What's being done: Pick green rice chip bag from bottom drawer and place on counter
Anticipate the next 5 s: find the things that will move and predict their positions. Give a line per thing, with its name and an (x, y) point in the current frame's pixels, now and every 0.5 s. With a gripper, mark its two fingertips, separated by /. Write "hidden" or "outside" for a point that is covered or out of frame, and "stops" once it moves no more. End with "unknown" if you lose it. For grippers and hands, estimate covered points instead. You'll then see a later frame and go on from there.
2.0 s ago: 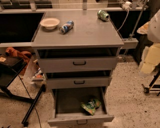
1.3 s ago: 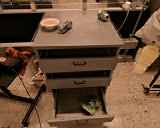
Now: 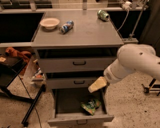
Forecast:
robot gripper: (90, 90)/(105, 84) (86, 90)/(103, 88) (83, 90)/(101, 92) (79, 90)/(98, 93) (76, 93)/(96, 95) (74, 97)/(95, 96) (74, 96)/(95, 96) (75, 97)/(95, 99) (77, 98)/(96, 101) (79, 99)/(97, 104) (81, 101)/(98, 107)

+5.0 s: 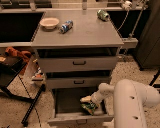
green rice chip bag: (91, 106) (91, 106) (91, 106) (91, 106) (91, 106) (91, 106) (92, 105) (93, 105) (94, 105) (98, 106) (102, 104)
robot gripper: (81, 101)/(98, 107) (81, 101)/(98, 107) (81, 100)/(98, 108) (82, 99)/(97, 108) (82, 99)/(97, 109) (84, 100)/(96, 109) (88, 102)/(94, 107) (89, 102)/(95, 107) (91, 103)/(96, 106) (94, 104)/(99, 106) (97, 103)/(102, 105)

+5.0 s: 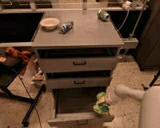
green rice chip bag: (102, 104) (104, 100) (104, 95) (105, 93) (106, 90) (103, 85) (101, 79) (101, 74) (100, 59) (97, 44) (94, 37)
robot gripper: (97, 103)/(102, 105) (97, 100)/(103, 101) (98, 95)/(103, 97) (98, 93)/(103, 95) (98, 91)/(104, 92) (95, 85)/(102, 87) (92, 80)/(99, 81) (92, 74)/(99, 76) (91, 61)/(98, 62) (88, 46)/(95, 47) (86, 39)/(93, 40)

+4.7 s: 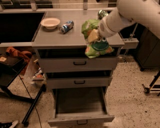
green rice chip bag: (96, 39) (93, 35) (93, 32) (93, 30) (94, 27) (92, 24) (89, 24) stops
robot gripper: (87, 41)/(94, 42) (85, 38)/(92, 38) (86, 34)/(92, 35) (87, 31)/(94, 31) (89, 27)/(95, 28) (87, 24)/(93, 25) (85, 24)/(91, 25) (82, 24)/(92, 27) (79, 22)/(96, 27) (77, 21)/(100, 28) (82, 17)/(106, 25)

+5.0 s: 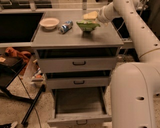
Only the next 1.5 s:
robot gripper: (82, 17)/(106, 25) (91, 14)/(114, 24) (98, 10)/(121, 23) (103, 6)/(128, 20)

